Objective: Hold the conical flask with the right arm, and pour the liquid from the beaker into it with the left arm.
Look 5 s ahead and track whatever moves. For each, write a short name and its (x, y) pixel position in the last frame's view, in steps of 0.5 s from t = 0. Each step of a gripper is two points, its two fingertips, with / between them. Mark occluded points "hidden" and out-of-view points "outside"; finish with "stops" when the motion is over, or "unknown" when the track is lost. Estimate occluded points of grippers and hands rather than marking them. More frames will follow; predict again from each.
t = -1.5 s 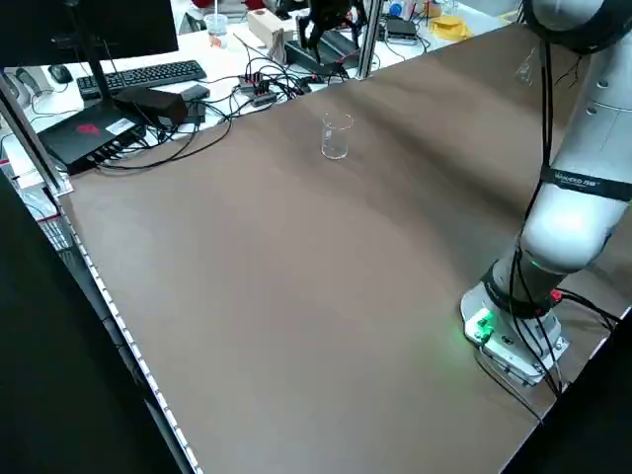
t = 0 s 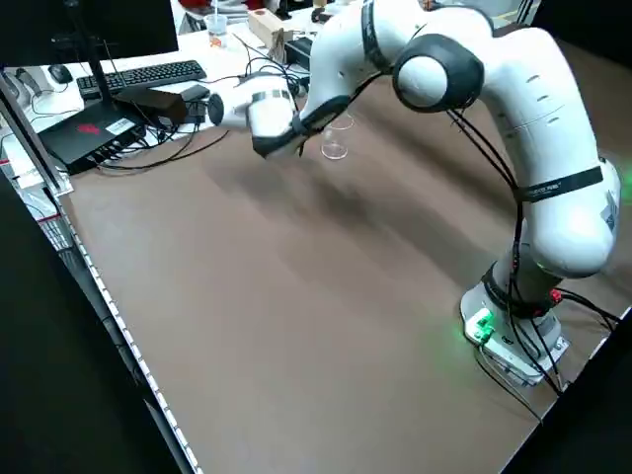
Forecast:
robot's left gripper: (322, 124)/(299, 116) (325, 151)/(303, 143) (327, 148)/(305, 138) (337, 144)/(316, 134) (340, 145)/(319, 135) (345, 142)/(324, 132) (349, 139)/(328, 130) (353, 139)/(332, 128) (350, 132)/(329, 122) (352, 131)/(330, 122) (356, 129)/(334, 120)
robot's right gripper: outside outside (564, 5)/(583, 3) (555, 22)/(576, 22) (544, 32)/(564, 35) (539, 39)/(558, 45) (533, 46)/(551, 54) (530, 51)/(547, 59) (529, 53)/(543, 59) (528, 51)/(538, 56) (528, 54)/(536, 57)

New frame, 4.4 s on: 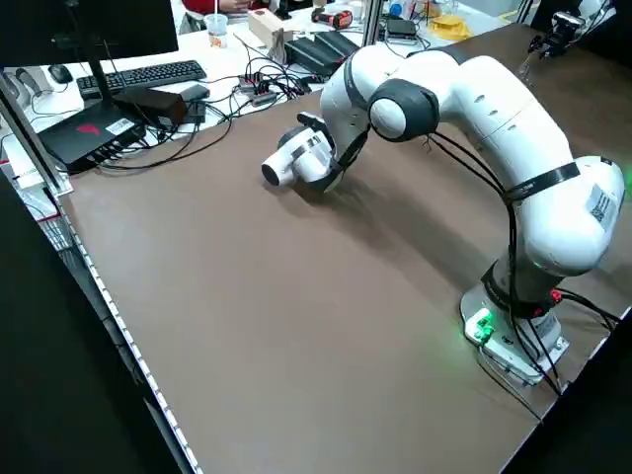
clear glass beaker: hidden hidden hidden hidden hidden hidden hidden (409, 62) (421, 60) (430, 61) (434, 66)
clear glass conical flask: (526, 68) (522, 66) (517, 65) (512, 63) hidden hidden hidden (447, 86) (447, 89) (446, 92) (446, 97)
robot's left gripper: (352, 132)/(330, 122) (356, 129)/(334, 120) (358, 128)/(336, 119) (358, 127)/(336, 118) (357, 111)/(336, 99) (367, 86)/(346, 73) (391, 70)/(370, 59) (411, 67)/(391, 58) (424, 68)/(404, 58) (444, 65)/(425, 54) (443, 71)/(425, 61)
robot's right gripper: (529, 51)/(539, 56) (528, 54)/(536, 57) (526, 53)/(534, 57) (512, 48)/(520, 51) (488, 55)/(496, 58) (473, 57)/(481, 60) (455, 62)/(461, 65) (448, 64)/(454, 68) (448, 65)/(454, 68) (445, 72)/(452, 75) (445, 75)/(451, 79)

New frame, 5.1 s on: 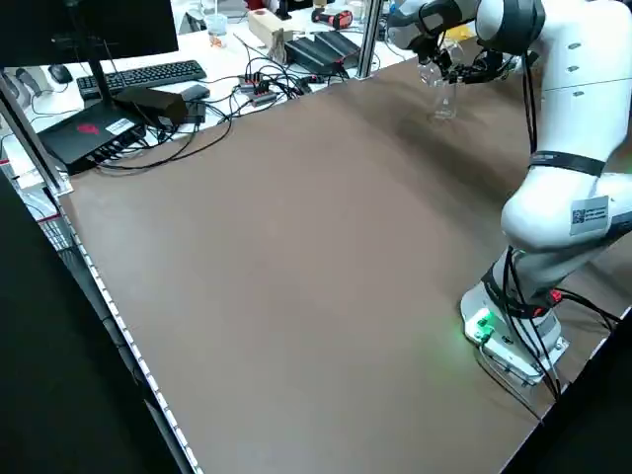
robot's left gripper: (444, 74)/(427, 64) (450, 74)/(432, 65) (452, 78)/(435, 69) stops

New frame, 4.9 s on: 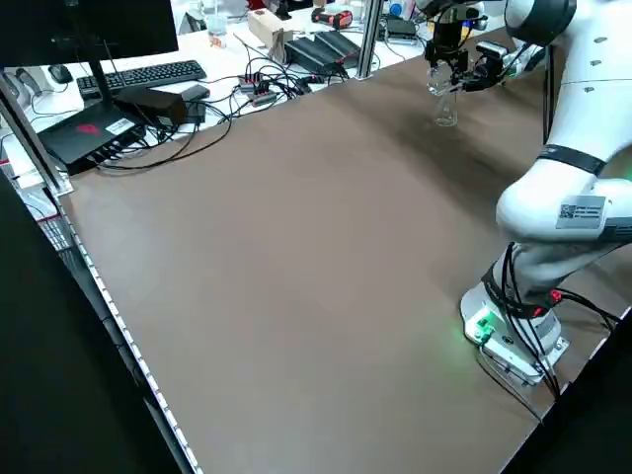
clear glass beaker: (440, 78) (440, 77) (440, 75) (442, 75) (442, 75) (441, 76) (440, 76) (441, 77) (441, 77) (445, 73) (431, 62)
robot's left gripper: (453, 83)/(434, 75) (456, 81)/(436, 73) (454, 79)/(433, 71) (455, 80)/(434, 72) (453, 81)/(433, 73) (453, 81)/(433, 73) (454, 83)/(434, 74) (453, 84)/(433, 75) (453, 84)/(434, 75) (459, 78)/(437, 72) (457, 55)/(436, 50)

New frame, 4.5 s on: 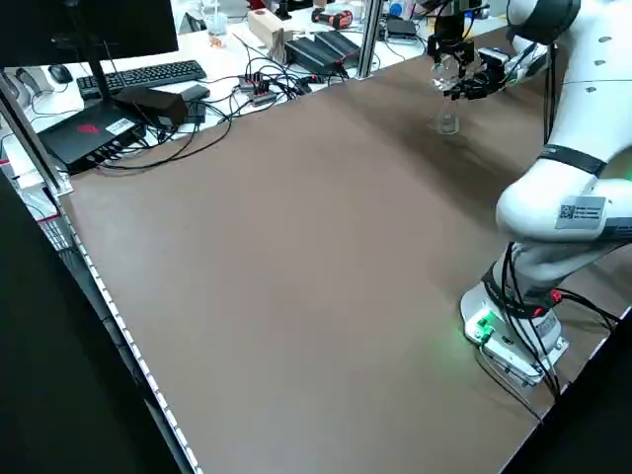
clear glass beaker: (445, 73) (430, 62) (414, 50) hidden hidden hidden hidden hidden hidden hidden hidden
clear glass conical flask: (448, 114) (448, 105) (448, 97) hidden hidden hidden (522, 67) (522, 69) (522, 69) (522, 69) hidden
robot's left gripper: (460, 76)/(438, 71) (456, 54)/(435, 49) (432, 38)/(412, 31) (400, 68)/(383, 57) (380, 103)/(365, 88) (375, 137)/(359, 122) (375, 146)/(359, 131) (375, 152)/(359, 137) (373, 152)/(357, 137) (370, 155)/(353, 139) (355, 158)/(338, 143)
robot's right gripper: (447, 93)/(453, 97) (446, 93)/(453, 96) (444, 78)/(449, 81) (453, 69)/(457, 73) (479, 62)/(484, 66) (518, 50)/(524, 54) (523, 53)/(529, 57) (524, 54)/(530, 58) (524, 49)/(538, 57) (531, 40)/(547, 47) (538, 27)/(555, 29)

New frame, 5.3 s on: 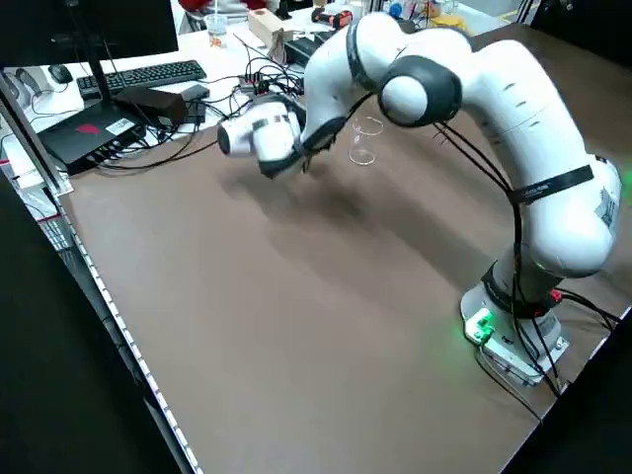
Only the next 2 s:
robot's left gripper: (336, 141)/(317, 127) (338, 77)/(313, 76) (355, 50)/(324, 58) (366, 38)/(337, 50) (395, 17)/(369, 27)
robot's right gripper: (543, 17)/(560, 16) outside outside outside outside

